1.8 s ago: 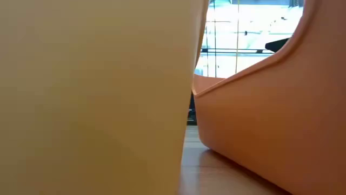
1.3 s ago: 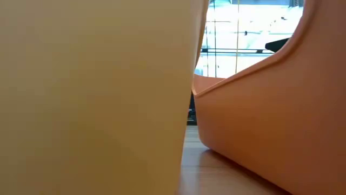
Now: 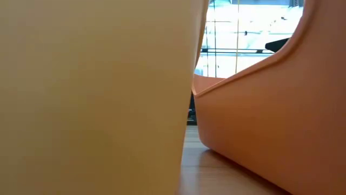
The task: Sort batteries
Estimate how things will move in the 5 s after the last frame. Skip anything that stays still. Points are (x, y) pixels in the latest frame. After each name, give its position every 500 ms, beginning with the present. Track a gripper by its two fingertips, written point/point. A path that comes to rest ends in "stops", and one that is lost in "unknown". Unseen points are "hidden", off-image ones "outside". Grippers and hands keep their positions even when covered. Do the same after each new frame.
black robot gripper: (266, 46)/(268, 47) (266, 46)/(268, 47) (266, 46)/(268, 47) (266, 44)/(268, 45) (266, 43)/(267, 45) (264, 51)/(265, 53) (261, 53)/(263, 56) (259, 53)/(260, 56) (253, 49)/(254, 52) (249, 37)/(248, 46) (244, 66)/(244, 73)

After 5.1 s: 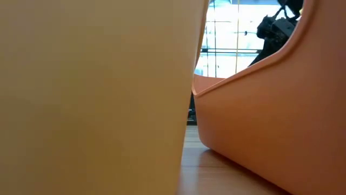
orange plastic bin: (287, 106) (287, 106) (287, 106) (287, 106) (287, 106) (287, 106) (287, 106) (287, 106) (291, 112) (294, 117) (295, 116)
copper and black battery: hidden hidden hidden hidden hidden hidden hidden (281, 27) (275, 46) (272, 64) (276, 73)
black robot gripper: (243, 74)/(243, 80) (264, 91)/(264, 96) (284, 108)/(283, 112) (297, 120)/(294, 122) (303, 125)/(300, 127) (305, 125)/(303, 126) (291, 74)/(293, 76) (278, 23)/(283, 26) (271, 44)/(279, 48) (266, 63)/(277, 67) (268, 78)/(282, 82)

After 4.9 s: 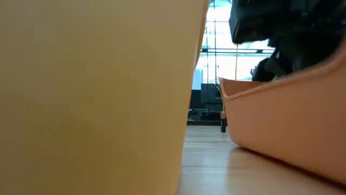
black robot gripper: (269, 73)/(281, 77) (264, 96)/(284, 100) (258, 96)/(278, 101) (252, 96)/(273, 102) (244, 78)/(260, 83) (234, 48)/(244, 52) (224, 18)/(228, 21) (235, 19)/(237, 22) (251, 27)/(254, 29) (268, 35)/(270, 37) (285, 47)/(289, 49)

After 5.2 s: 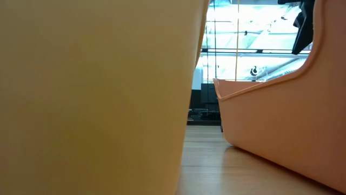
black robot gripper: (292, 53)/(296, 54) (287, 78)/(297, 80) (281, 104)/(297, 106) (283, 119)/(300, 120) (289, 116)/(300, 118) (288, 118)/(296, 119) (285, 116)/(292, 117) (281, 111)/(288, 113) (277, 110)/(285, 113) (270, 114)/(279, 116) (273, 122)/(280, 125)

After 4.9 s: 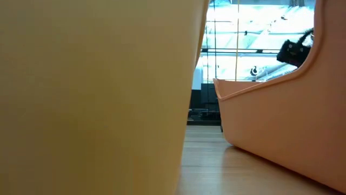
black robot gripper: (273, 122)/(281, 125) (271, 125)/(278, 127) (270, 128)/(274, 129) (265, 110)/(269, 112) (265, 47)/(272, 41) (260, 50)/(265, 49) (254, 66)/(258, 68) (258, 80)/(261, 82) (261, 87)/(263, 88) stops

